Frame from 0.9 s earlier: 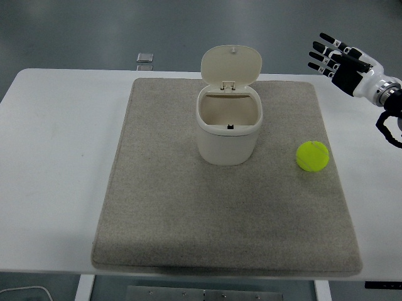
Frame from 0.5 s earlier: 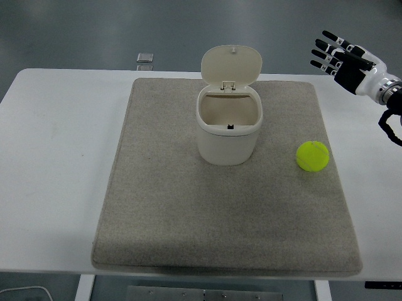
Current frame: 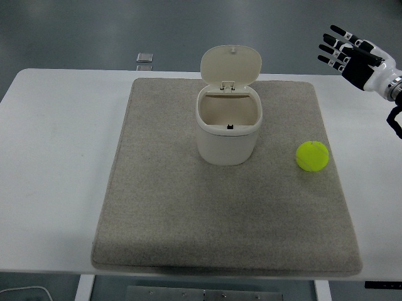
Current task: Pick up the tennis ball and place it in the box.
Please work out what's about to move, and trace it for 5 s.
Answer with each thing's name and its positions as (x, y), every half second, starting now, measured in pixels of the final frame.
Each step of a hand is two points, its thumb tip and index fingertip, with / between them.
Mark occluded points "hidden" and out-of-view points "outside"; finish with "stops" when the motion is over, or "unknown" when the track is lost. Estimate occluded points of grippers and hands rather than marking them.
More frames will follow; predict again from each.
yellow-green tennis ball: (312, 156) (312, 156) (312, 156) (312, 156) (312, 156) (312, 156) (312, 156) (312, 156) (312, 156) (311, 156) (304, 152)
black and white robot hand: (343, 50)/(332, 27) (347, 42)/(335, 18) (352, 46)/(340, 20) (345, 69)/(339, 36) (328, 111)/(317, 72) (315, 153)/(295, 112) (313, 171)/(291, 133) (314, 173)/(293, 139) (314, 172)/(293, 142) (312, 171)/(293, 144) (306, 168)/(286, 142)

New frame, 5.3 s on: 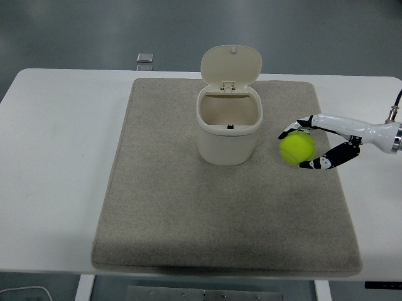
yellow-green tennis ball: (297, 148) (285, 116) (258, 100) (229, 97) (234, 99) (238, 100) (238, 111) (235, 124) stops
black and white robot hand: (300, 165)/(279, 138) (287, 135)/(265, 104) (260, 119)/(238, 86) (231, 116)/(210, 83) (235, 117)/(217, 86) (239, 117)/(220, 82) (246, 120)/(224, 78) (270, 117)/(247, 73) (289, 97)/(279, 63) (305, 79)/(300, 52) (325, 65)/(307, 38)

